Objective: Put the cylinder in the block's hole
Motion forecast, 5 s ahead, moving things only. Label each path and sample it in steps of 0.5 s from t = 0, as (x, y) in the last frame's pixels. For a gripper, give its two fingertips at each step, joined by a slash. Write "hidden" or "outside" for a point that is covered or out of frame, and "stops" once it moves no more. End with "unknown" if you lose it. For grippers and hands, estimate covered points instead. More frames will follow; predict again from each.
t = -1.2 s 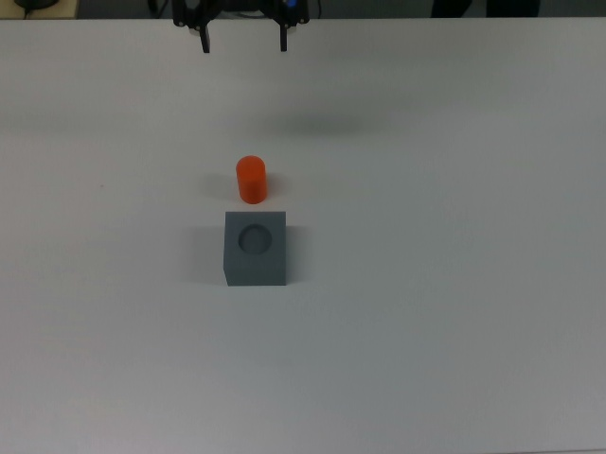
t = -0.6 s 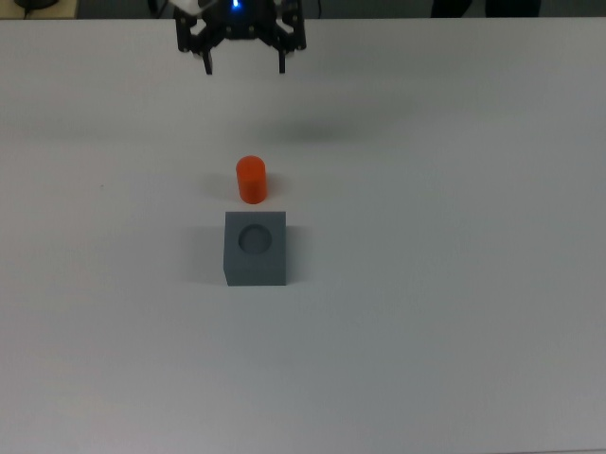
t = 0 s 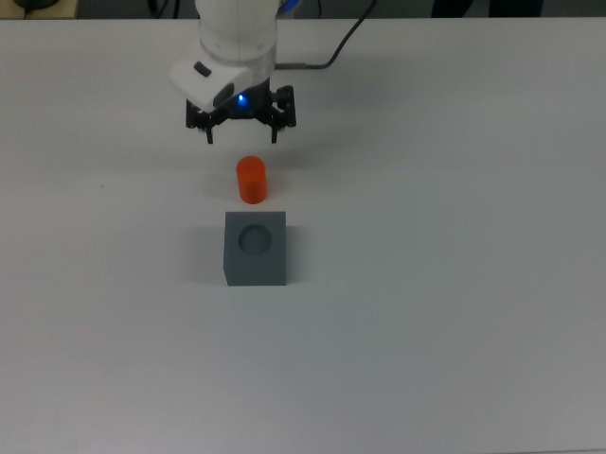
orange cylinder: (252, 180) (251, 180) (246, 180) (236, 172) (228, 166) (242, 209) (258, 227) stops
gripper: (218, 140)/(276, 139) (219, 164)/(274, 163) (230, 169)/(264, 169) (226, 164)/(257, 164) (207, 145)/(244, 145) (226, 198)/(261, 197) (243, 213)/(277, 211) (245, 213)/(279, 211) (240, 211)/(274, 209) (227, 209)/(286, 206) (215, 152)/(283, 153)

